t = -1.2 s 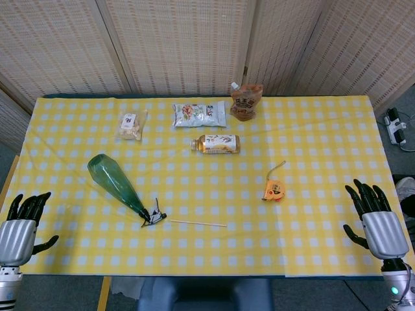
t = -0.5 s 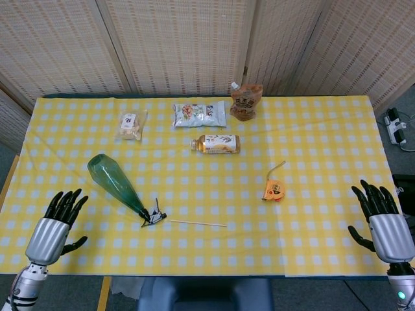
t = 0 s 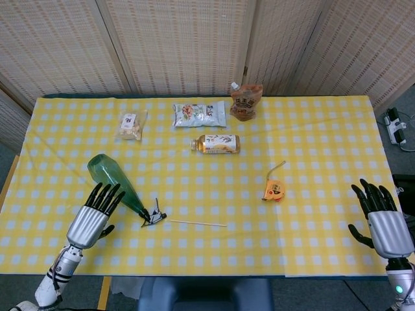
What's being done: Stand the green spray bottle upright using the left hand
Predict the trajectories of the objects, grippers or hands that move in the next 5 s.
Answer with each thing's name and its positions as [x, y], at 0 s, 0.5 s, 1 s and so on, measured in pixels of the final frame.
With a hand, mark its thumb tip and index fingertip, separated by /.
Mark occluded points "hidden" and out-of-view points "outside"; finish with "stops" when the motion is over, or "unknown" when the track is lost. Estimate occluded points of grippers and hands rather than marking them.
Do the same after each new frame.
green spray bottle: [121, 187] [121, 187] [121, 187] [123, 185] [125, 182] [126, 180] [126, 179] [126, 179] [126, 179] [126, 178] [128, 175]
left hand: [114, 226]/[124, 192] [126, 223]/[139, 190] [137, 218]/[148, 185] [147, 211]/[157, 178] [155, 201]/[163, 168] [158, 202]/[165, 173] [159, 210]/[166, 188] [151, 207]/[158, 187] [150, 199]/[158, 181] [152, 196]/[158, 179] [153, 190]/[157, 176]
right hand: [350, 225]/[352, 185] [351, 223]/[354, 183] [357, 222]/[362, 182] [364, 222]/[371, 182] [370, 224]/[378, 183] [370, 226]/[378, 186] [368, 229]/[375, 188] stops

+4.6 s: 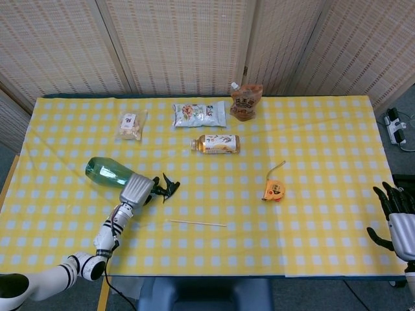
green spray bottle: [126, 178] [128, 174] [130, 164] [134, 164] [131, 171] [123, 174] [122, 176] [124, 174] stops
left hand: [152, 195]/[158, 179] [153, 189]/[157, 175] [144, 181]/[146, 165] [132, 179]/[129, 159] [123, 180]/[117, 156] [115, 176]/[110, 152] [114, 176]/[110, 153] [117, 175]/[111, 152] [115, 178]/[108, 144] [94, 175]/[85, 136] [70, 224]/[66, 184]
right hand: [368, 228]/[373, 187] [367, 229]/[372, 189] [367, 231]/[373, 190] [364, 232]/[370, 191] [362, 233]/[367, 192] [361, 232]/[366, 191] [362, 232]/[366, 191] [362, 232]/[367, 191] [362, 233]/[368, 192] [362, 234]/[367, 192] [353, 233]/[354, 192]

